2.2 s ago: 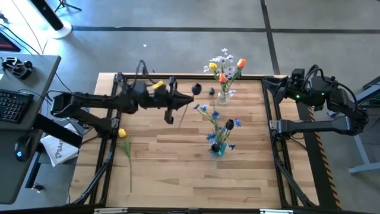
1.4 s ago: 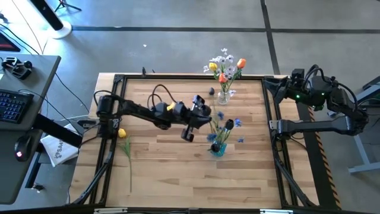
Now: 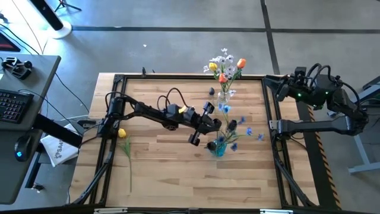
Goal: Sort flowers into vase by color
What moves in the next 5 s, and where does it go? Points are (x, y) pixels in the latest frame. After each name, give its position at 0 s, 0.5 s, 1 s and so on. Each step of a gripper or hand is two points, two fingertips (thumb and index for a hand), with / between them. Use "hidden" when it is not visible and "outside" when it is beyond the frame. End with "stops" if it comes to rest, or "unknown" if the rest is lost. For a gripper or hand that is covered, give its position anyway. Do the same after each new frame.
yellow tulip: (128, 156) (128, 156) (128, 156) (128, 156) (128, 156) (128, 156) (128, 156) (128, 156) (128, 156) (128, 156) (147, 144)
robot's left gripper: (220, 129)/(220, 130) (222, 133)/(221, 134) (216, 127)/(215, 128) (216, 126)/(215, 127) (215, 127)/(212, 133) (200, 129)/(197, 135) (156, 134)/(159, 138) (137, 145)/(141, 149) (125, 152)/(131, 154) (124, 153)/(129, 154) (143, 150)/(143, 150)

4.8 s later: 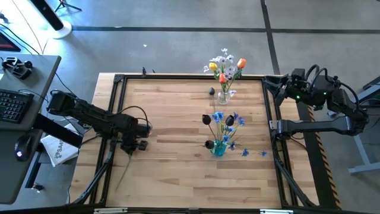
yellow tulip: (129, 155) (175, 127) (176, 88) (191, 79) (206, 80) (215, 79) (217, 80) (217, 84) (219, 89) (220, 91) (222, 93)
robot's left gripper: (131, 155)/(131, 155) (177, 131)/(177, 131) (182, 86)/(182, 86) (198, 79)/(198, 79) (210, 81)/(210, 81) (217, 79)/(218, 81) (211, 83)/(212, 89) (196, 98)/(199, 102) (208, 110)/(213, 113) (213, 109)/(217, 112) (207, 114)/(210, 117)
robot's right gripper: (262, 82)/(265, 78) (262, 81)/(265, 77) (263, 79)/(266, 75) (264, 75)/(267, 72) (266, 73)/(268, 71) (266, 73)/(268, 71) (265, 74)/(268, 70) (264, 77)/(267, 74) (263, 78)/(266, 74) stops

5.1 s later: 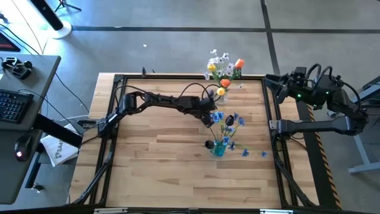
black tulip: (214, 107) (199, 110) (194, 110) (198, 104) (203, 96) (208, 96) (225, 100) (242, 114) (233, 121) (224, 128) (216, 133)
robot's left gripper: (204, 115)/(206, 118) (196, 117)/(196, 117) (187, 114)/(187, 114) (197, 102)/(197, 102) (201, 103)/(201, 103) (201, 104)/(201, 104) (193, 108)/(193, 112) (190, 107)/(191, 112) stops
robot's right gripper: (262, 80)/(265, 76) (262, 81)/(264, 78) (259, 88)/(261, 83) (231, 100)/(230, 93) (209, 100)/(208, 93) (203, 96)/(203, 94) (223, 99)/(223, 99) (239, 113)/(239, 113) (224, 124)/(224, 124) (223, 128)/(223, 128) (222, 135)/(221, 127)

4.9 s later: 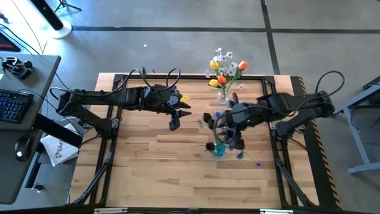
robot's left gripper: (190, 108)/(191, 113) (189, 113)/(189, 117) (173, 98)/(173, 101) (173, 100)/(173, 100) (174, 102)/(174, 102) (174, 103)/(174, 104) (172, 111)/(172, 111) (156, 121)/(156, 121) (149, 127)/(149, 127) (150, 121)/(150, 121) (150, 121)/(150, 121)
robot's right gripper: (219, 134)/(219, 129) (246, 131)/(243, 121) (278, 107)/(276, 105) (260, 109)/(260, 109) (253, 113)/(253, 113) (242, 113)/(242, 113) (238, 120)/(238, 120) stops

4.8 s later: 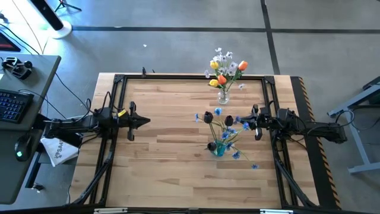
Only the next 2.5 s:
human hand: outside outside outside (18, 170)/(7, 162) (30, 142)/(20, 134) (29, 143)/(19, 135)

